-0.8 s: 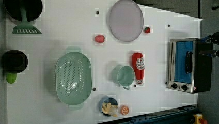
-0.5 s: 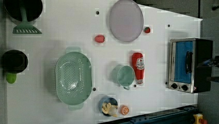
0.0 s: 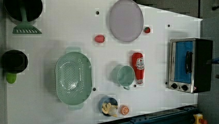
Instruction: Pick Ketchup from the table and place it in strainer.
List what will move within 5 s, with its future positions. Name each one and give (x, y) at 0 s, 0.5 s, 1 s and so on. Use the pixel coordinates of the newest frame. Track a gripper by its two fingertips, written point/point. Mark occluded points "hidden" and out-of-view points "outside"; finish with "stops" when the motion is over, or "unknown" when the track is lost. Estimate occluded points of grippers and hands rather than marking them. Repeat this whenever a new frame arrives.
red plush ketchup bottle: (138, 67) (138, 67) (138, 67) (138, 67) (139, 66) (139, 66) (151, 64) (168, 61) (134, 68) (98, 75) (77, 78)
black robot gripper: (209, 62)/(215, 63) (187, 62)/(192, 62) (165, 61)/(169, 61) (145, 62)/(148, 61) (140, 65)/(144, 64) (135, 68)/(139, 67) (144, 67)/(149, 67) (158, 65)/(164, 65) (124, 71)/(130, 72) (87, 78)/(93, 79) (71, 79)/(73, 80)

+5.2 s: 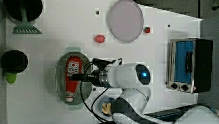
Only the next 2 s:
black robot gripper: (71, 77)/(69, 78) (100, 76)/(104, 77) (150, 66)/(157, 73) (186, 52)/(196, 68) (203, 50)/(210, 66)

